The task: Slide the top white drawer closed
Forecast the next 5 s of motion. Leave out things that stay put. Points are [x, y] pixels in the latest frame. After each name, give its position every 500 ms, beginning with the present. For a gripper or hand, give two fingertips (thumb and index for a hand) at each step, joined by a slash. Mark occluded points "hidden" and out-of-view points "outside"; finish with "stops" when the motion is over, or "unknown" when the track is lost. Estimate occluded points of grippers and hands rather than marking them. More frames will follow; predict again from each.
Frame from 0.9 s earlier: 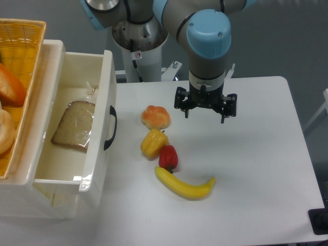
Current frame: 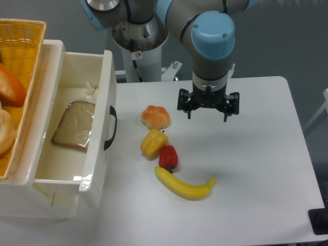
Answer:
white drawer with black handle: [76, 126] [76, 126] [76, 126] [76, 126] [76, 126] [76, 126] [75, 126] [74, 126] [68, 125] [61, 124] [52, 123]
bagged bread slice: [75, 125] [75, 125] [75, 125] [75, 125] [75, 125] [75, 125] [75, 125] [74, 125] [67, 124] [63, 124] hidden
gripper: [223, 118]/[191, 116] [218, 120]/[186, 117] [206, 129]/[175, 128] [185, 140]/[155, 137] [175, 143]/[146, 139] [161, 146]/[133, 141] [157, 146]/[129, 141] [152, 147]/[124, 141] [146, 146]/[117, 139] [138, 147]/[109, 139] [127, 147]/[99, 138]

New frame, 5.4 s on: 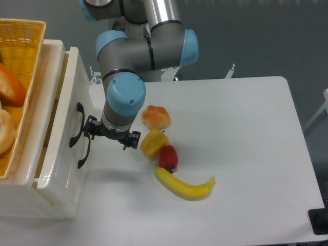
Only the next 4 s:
white drawer with black handle: [45, 122] [42, 122] [39, 122] [38, 122] [38, 122] [38, 122] [38, 122] [47, 122] [54, 122]
human hand: outside outside outside outside outside outside [63, 184]/[62, 159] [73, 162]/[74, 144] [82, 143]/[84, 131]
gripper: [123, 146]/[95, 137] [120, 146]/[91, 136] [119, 146]/[90, 136] [116, 146]/[88, 135] [127, 149]/[98, 139] [171, 147]/[141, 139] [216, 127]/[187, 114] [253, 90]/[223, 77] [274, 67]/[245, 54]

